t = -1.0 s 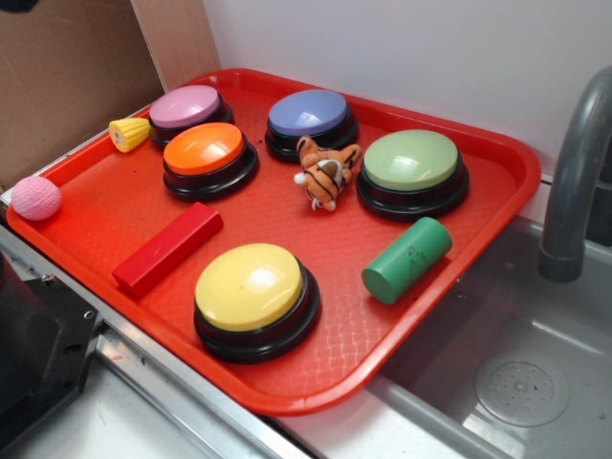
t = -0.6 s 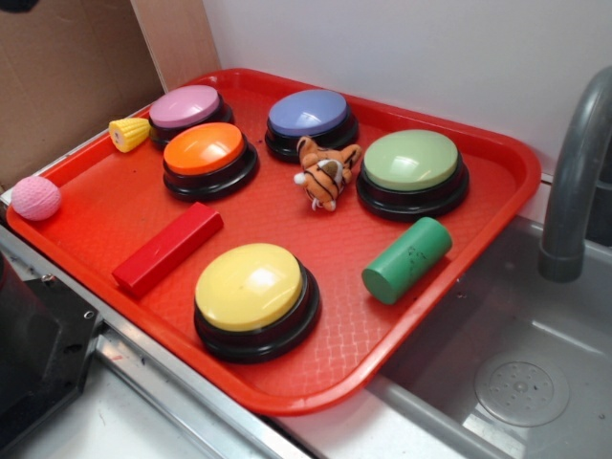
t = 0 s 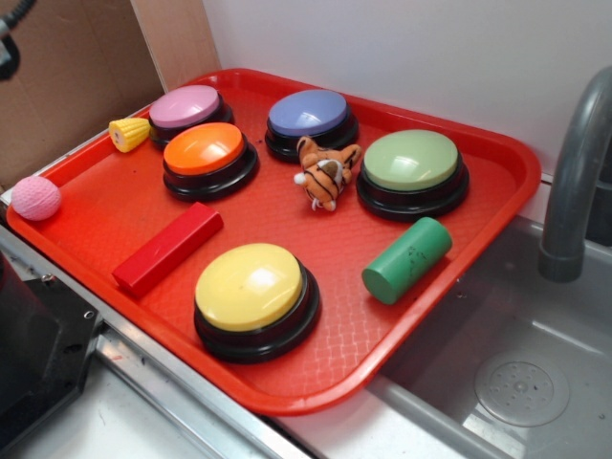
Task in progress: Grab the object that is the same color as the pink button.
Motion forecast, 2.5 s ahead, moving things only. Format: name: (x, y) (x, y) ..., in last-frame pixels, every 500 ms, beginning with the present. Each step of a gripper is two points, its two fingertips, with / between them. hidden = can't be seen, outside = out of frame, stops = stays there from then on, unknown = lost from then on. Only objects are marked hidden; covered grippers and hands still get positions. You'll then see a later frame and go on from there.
robot's right gripper: outside/(12, 70) outside/(42, 134) (2, 152)/(47, 186) (17, 184)/(61, 216) (23, 192)/(56, 211) (19, 192)/(50, 208)

